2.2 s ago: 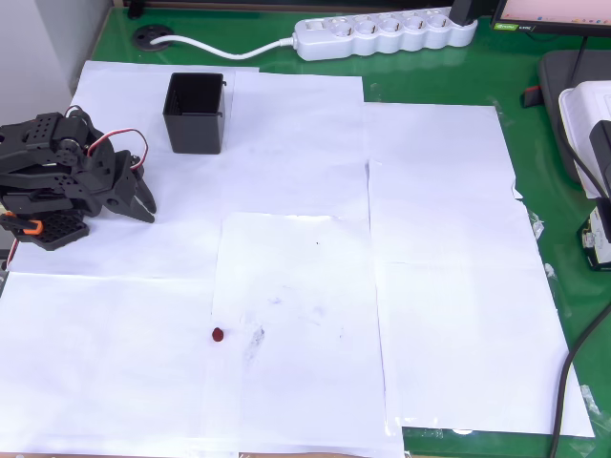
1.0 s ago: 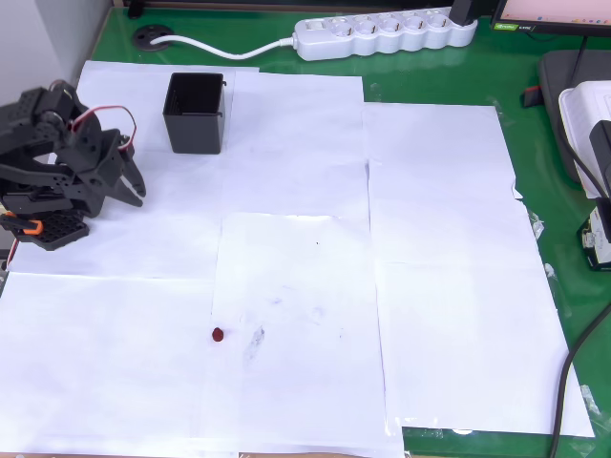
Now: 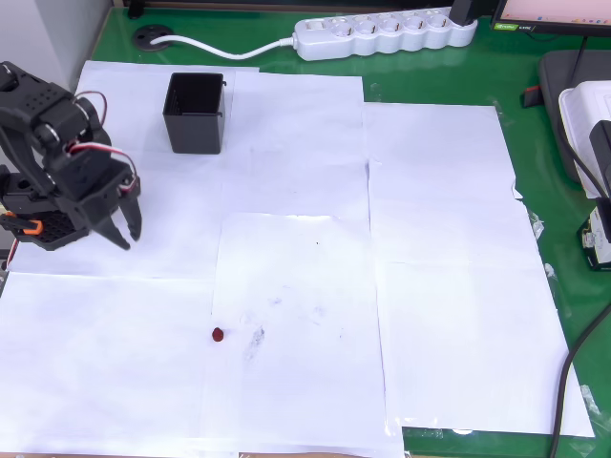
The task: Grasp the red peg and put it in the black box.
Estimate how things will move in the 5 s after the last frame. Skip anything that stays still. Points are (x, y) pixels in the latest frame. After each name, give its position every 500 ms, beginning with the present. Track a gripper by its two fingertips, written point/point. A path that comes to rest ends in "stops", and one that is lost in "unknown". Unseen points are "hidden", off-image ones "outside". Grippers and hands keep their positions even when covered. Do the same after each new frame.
black robot gripper: (128, 248)/(136, 239) (152, 293)/(161, 284) (176, 317)/(186, 309) (185, 323)/(194, 314) (191, 317)/(199, 308) (195, 307)/(202, 298) (197, 305)/(204, 296) (205, 306)/(214, 295) (203, 313)/(217, 297) (192, 324)/(212, 305) (184, 335)/(209, 313)

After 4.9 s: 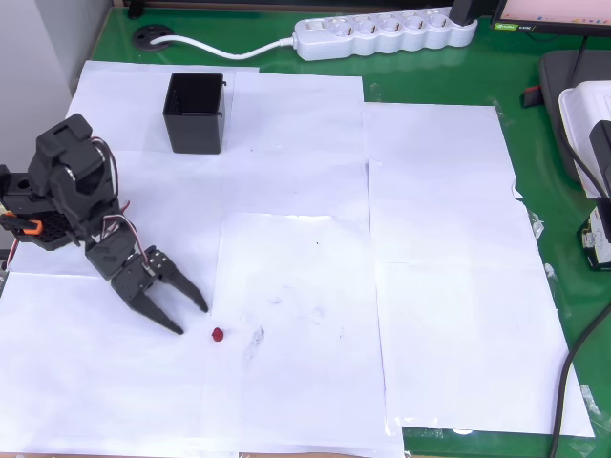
red peg: (218, 335) (218, 336) (218, 337) (218, 337) (218, 337) (218, 337) (218, 337) (218, 337) (229, 330) (249, 318) (271, 190)
black robot gripper: (182, 333)/(207, 311) (189, 344)/(215, 321) (196, 355)/(222, 330) (212, 349)/(237, 323) (216, 347)/(239, 322) (214, 346)/(238, 322) (213, 344)/(231, 326) (213, 344)/(223, 332) (225, 337)/(235, 324) (244, 323)/(254, 311) (268, 198)/(274, 183)

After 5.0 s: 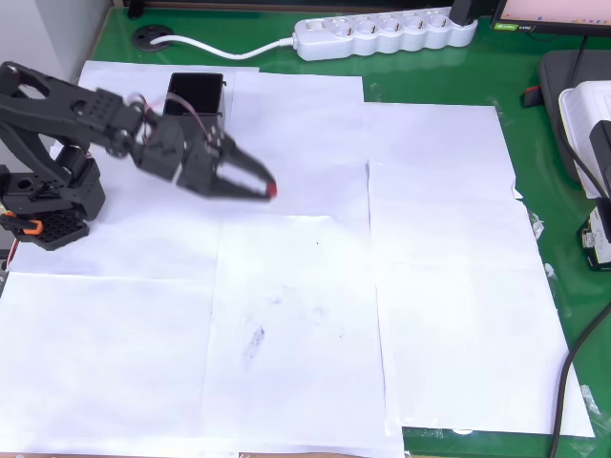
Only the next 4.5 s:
red peg: (271, 190) (225, 90) (209, 83) (195, 79) (200, 96) (211, 116) stops
black robot gripper: (268, 198)/(274, 183) (224, 97)/(226, 84) (205, 90)/(209, 78) (189, 86)/(195, 74) (192, 96)/(197, 83) (190, 96)/(198, 73) (172, 124)/(177, 107) (159, 165)/(162, 154) (156, 205)/(157, 197) (156, 211)/(157, 202)

